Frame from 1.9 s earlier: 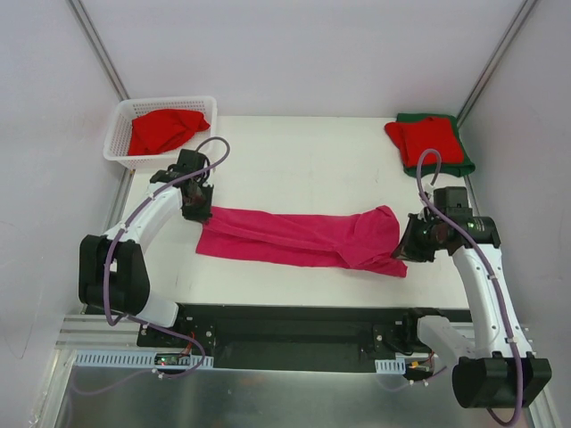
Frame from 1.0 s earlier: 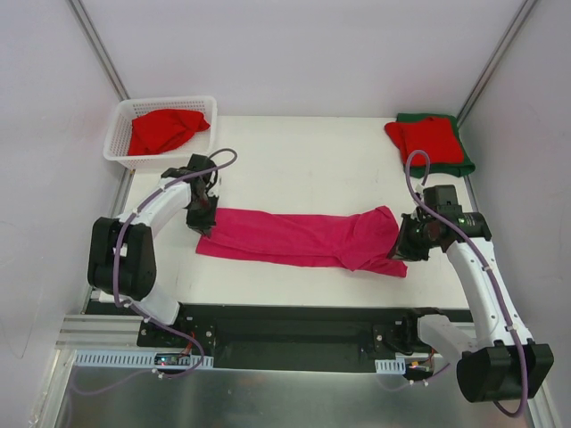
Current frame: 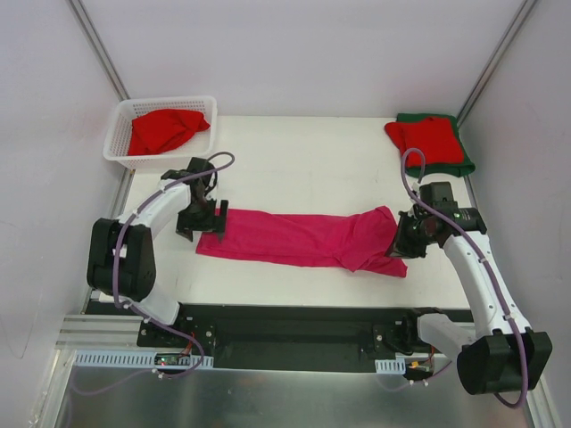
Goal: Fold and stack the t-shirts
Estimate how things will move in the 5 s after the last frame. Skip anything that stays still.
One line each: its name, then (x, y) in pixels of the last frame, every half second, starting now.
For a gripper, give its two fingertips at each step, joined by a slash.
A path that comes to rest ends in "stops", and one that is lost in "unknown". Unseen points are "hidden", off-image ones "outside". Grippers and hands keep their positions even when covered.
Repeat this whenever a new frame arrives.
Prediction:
robot's left gripper: (194, 239)/(221, 240) (198, 210)/(225, 210) (214, 206)/(239, 205) (219, 211)/(246, 209) stops
robot's right gripper: (387, 255)/(387, 255) (386, 263)/(386, 263) (381, 268)/(398, 275) (363, 272)/(382, 276) (344, 279)/(360, 276) (341, 282)/(349, 279) (338, 282)/(348, 278) (339, 279)/(349, 275) (340, 279)/(347, 275) (344, 274)/(347, 273) (346, 272)/(346, 272)

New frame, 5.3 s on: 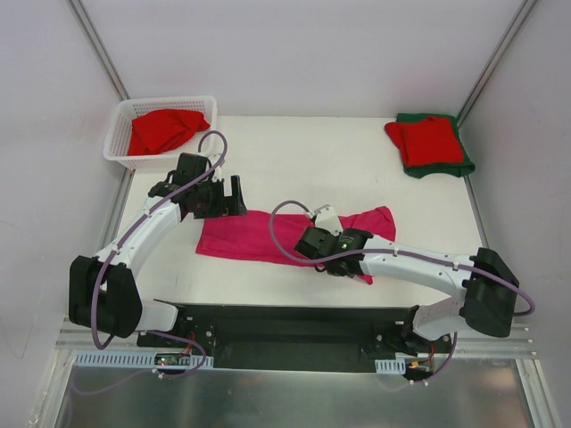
robot's left gripper: (220, 214)/(247, 212) (221, 214)/(248, 212) (221, 214)/(248, 212) (221, 215)/(248, 213) (221, 215)/(248, 213) (222, 215)/(249, 213) (232, 213)/(257, 212) (284, 228)/(303, 232) (309, 238)/(322, 242) (317, 241)/(326, 244) (319, 242)/(326, 244)
robot's right gripper: (340, 259)/(340, 259) (337, 263)/(337, 263) (339, 264)/(339, 264) (337, 261)/(337, 261) (324, 247)/(324, 247) (319, 243)/(329, 239) (328, 239)/(351, 234) (347, 271)/(369, 273) (353, 274)/(372, 280) (353, 275)/(370, 281) (351, 274)/(363, 278)

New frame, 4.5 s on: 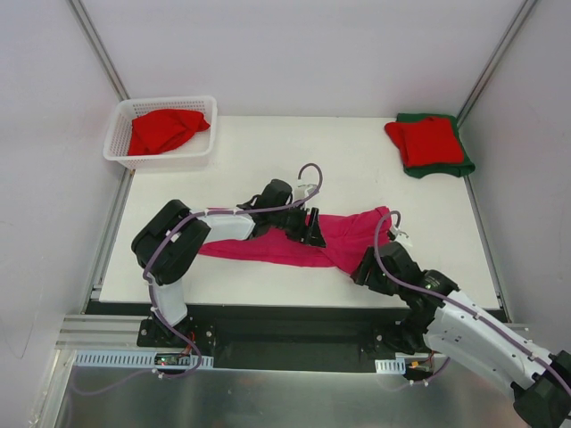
robot's right gripper: (353, 275)/(370, 281) (351, 274)/(363, 278) (351, 274)/(363, 278) (352, 274)/(358, 276) (353, 275)/(357, 276) (353, 275)/(357, 276) (353, 275)/(357, 276) (356, 277)/(356, 277) (365, 267)/(365, 267) (367, 262)/(367, 262) (366, 252)/(366, 252)

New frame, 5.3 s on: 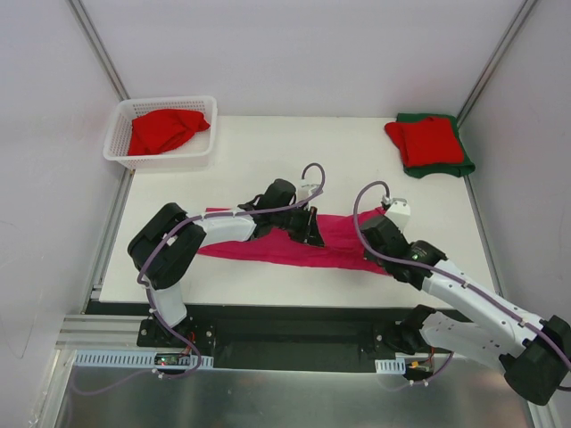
robot's left gripper: (325, 244)/(325, 244) (329, 241)/(329, 241) (330, 245)/(330, 245) (331, 253)/(331, 254) (333, 261)/(333, 261) (333, 263)/(334, 263) (340, 257)/(341, 257) (338, 260)/(338, 260) (330, 266)/(330, 266) (333, 275)/(333, 275) (337, 275)/(337, 275)
robot's right gripper: (371, 245)/(371, 245) (378, 237)/(378, 237) (380, 234)/(380, 234) (386, 237)/(386, 237) (384, 237)/(384, 237) (381, 230)/(381, 230) (391, 222)/(391, 222) (388, 224)/(388, 224) (393, 244)/(393, 244) (394, 251)/(394, 251) (386, 243)/(386, 243)

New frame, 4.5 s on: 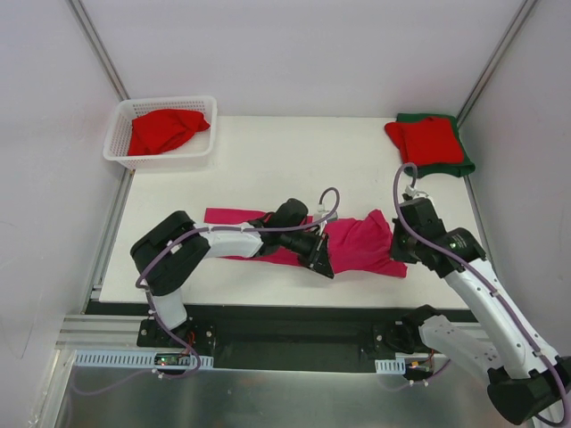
robot's left gripper: (334, 275)/(334, 275) (337, 275)/(338, 275) (338, 272)/(338, 272) (331, 258)/(331, 258) (332, 258)/(332, 258) (328, 253)/(332, 253) (316, 249)/(332, 249) (302, 218)/(317, 222) (268, 216)/(286, 217) (261, 213)/(278, 213) (258, 214)/(276, 215)
robot's right gripper: (394, 252)/(394, 252) (385, 242)/(385, 242) (380, 236)/(380, 236) (379, 233)/(379, 233) (380, 229)/(380, 229) (379, 226)/(382, 226) (378, 217)/(395, 219) (373, 240)/(373, 240) (354, 251)/(354, 251) (343, 242)/(343, 242) (332, 222)/(332, 222)

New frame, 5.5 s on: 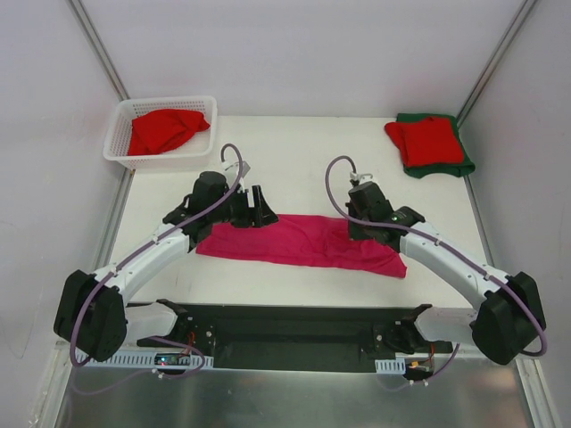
robot's left gripper: (260, 217)/(277, 217) (262, 218)/(279, 218) (261, 218)/(278, 219) (261, 218)/(278, 218) (276, 223)/(290, 225) (282, 226)/(297, 229) (284, 220)/(297, 222) (276, 200)/(280, 200) (256, 205)/(259, 205) (254, 206)/(256, 206) (252, 213)/(253, 213)
robot's right gripper: (352, 231)/(352, 231) (354, 247)/(354, 247) (344, 236)/(344, 236) (339, 224)/(339, 224) (364, 229)/(364, 229) (371, 245)/(371, 245) (366, 248)/(366, 248) (360, 255)/(360, 255) (361, 274)/(361, 274) (365, 280)/(365, 280) (356, 268)/(356, 268)

